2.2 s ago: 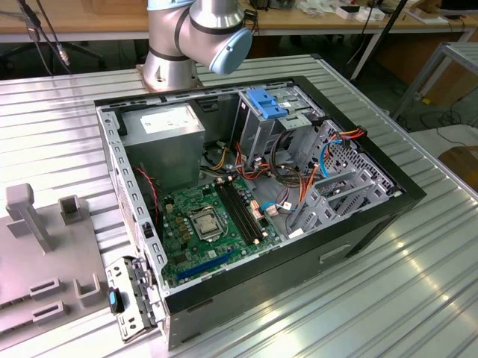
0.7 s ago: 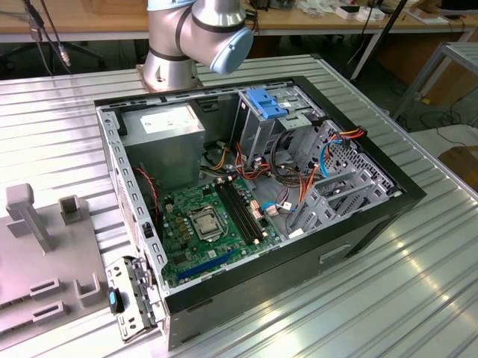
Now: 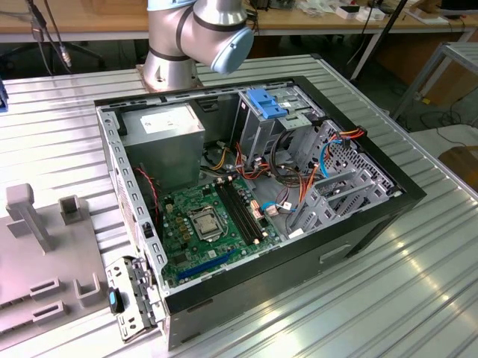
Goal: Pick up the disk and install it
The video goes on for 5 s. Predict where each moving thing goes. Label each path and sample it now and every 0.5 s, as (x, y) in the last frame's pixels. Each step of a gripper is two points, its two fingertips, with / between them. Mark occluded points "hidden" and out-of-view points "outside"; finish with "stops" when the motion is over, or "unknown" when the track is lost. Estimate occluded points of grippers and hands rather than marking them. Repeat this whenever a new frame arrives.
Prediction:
hard disk in blue caddy: (1, 95) (4, 80) (7, 69) (9, 63) (12, 57) (14, 51) (17, 46) (22, 45) (28, 44) (34, 43) (41, 43)

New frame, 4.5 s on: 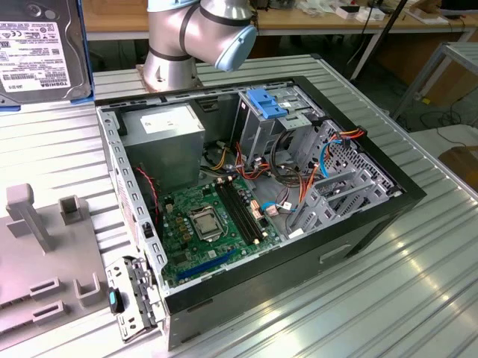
hard disk in blue caddy: (34, 43) (41, 43) (49, 42) (58, 41) (67, 41) (78, 40) (89, 40) (99, 39) (111, 38) (122, 37) (133, 39)
gripper: outside outside outside/(10, 1) outside/(22, 1) outside/(35, 1) outside/(46, 1) outside/(59, 1) outside/(74, 1) outside/(90, 1) outside/(102, 1) outside/(110, 1)

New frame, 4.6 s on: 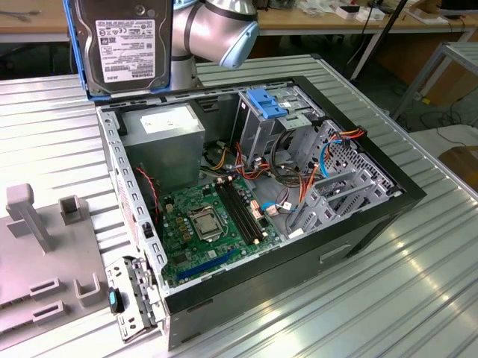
hard disk in blue caddy: (124, 37) (135, 39) (145, 41) (156, 42) (167, 44) (181, 45) (196, 46) (211, 47) (223, 51) (229, 61) (243, 63)
gripper: outside/(103, 1) outside/(112, 1) outside/(116, 7) outside/(128, 10) outside/(151, 11) (164, 0)/(173, 11) (181, 1)/(190, 12) (201, 3)/(210, 13) (208, 11)/(218, 22) (215, 22)/(226, 34) (227, 24)/(238, 36)

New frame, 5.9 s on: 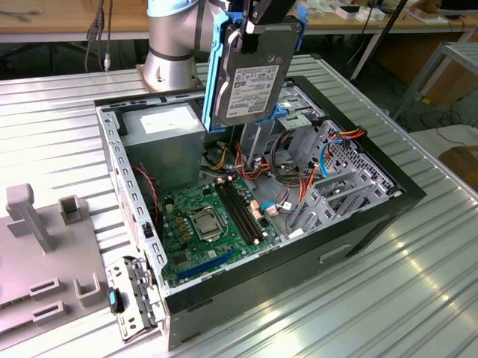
hard disk in blue caddy: (252, 76) (257, 79) (258, 80) (258, 80) (265, 84) (271, 88) (278, 92) (284, 96) (293, 101) (304, 105) (315, 110)
gripper: (238, 38)/(249, 50) (244, 43)/(255, 55) (246, 43)/(257, 55) (246, 43)/(258, 55) (246, 43)/(258, 55) (255, 43)/(266, 55) (265, 48)/(276, 60) (271, 56)/(284, 68) (282, 63)/(295, 75) (294, 63)/(307, 75) (309, 70)/(322, 83)

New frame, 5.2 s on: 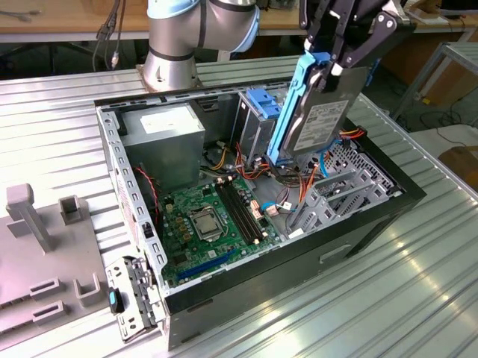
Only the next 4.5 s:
hard disk in blue caddy: (320, 112) (329, 116) (340, 120) (349, 126) (355, 128) (358, 130) (361, 132) (362, 136) (364, 141) (365, 142)
gripper: (313, 74)/(327, 87) (323, 80)/(337, 93) (335, 82)/(349, 95) (346, 90)/(361, 103) (356, 93)/(372, 106) (359, 96)/(374, 109) (362, 98)/(377, 111) (364, 101)/(378, 113) (366, 108)/(381, 121) (368, 110)/(382, 123)

